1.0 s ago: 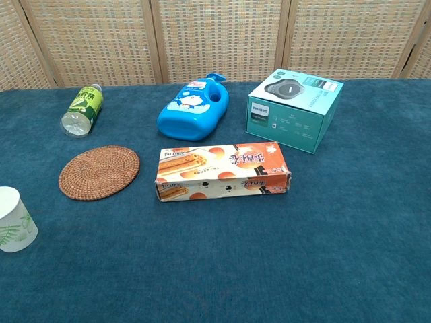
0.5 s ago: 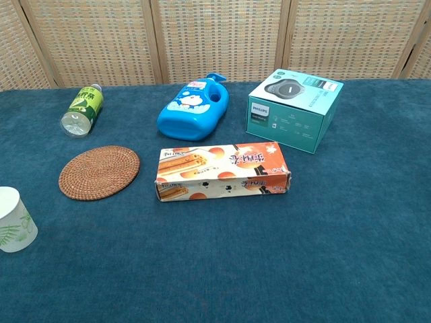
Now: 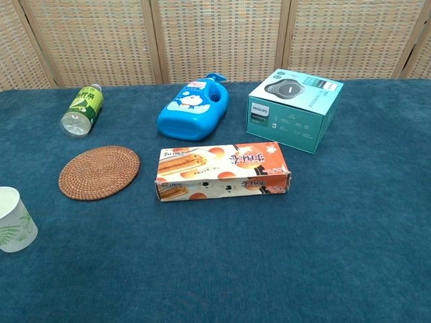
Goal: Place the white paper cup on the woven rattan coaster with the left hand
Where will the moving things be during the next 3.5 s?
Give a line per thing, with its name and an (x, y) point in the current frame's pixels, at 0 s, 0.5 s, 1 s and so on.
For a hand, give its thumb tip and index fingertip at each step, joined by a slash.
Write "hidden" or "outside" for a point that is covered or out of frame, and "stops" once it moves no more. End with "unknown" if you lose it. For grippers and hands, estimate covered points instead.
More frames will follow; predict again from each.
white paper cup with leaf print: (5, 219) (5, 219) (6, 220) (31, 145) (73, 141) (94, 149) (90, 147) (90, 147)
left robot hand: outside (0, 234)/(30, 153) (0, 230)/(29, 184) (29, 154)/(52, 114) (72, 149)/(92, 115) (92, 156)/(111, 124) (79, 155)/(112, 96) outside

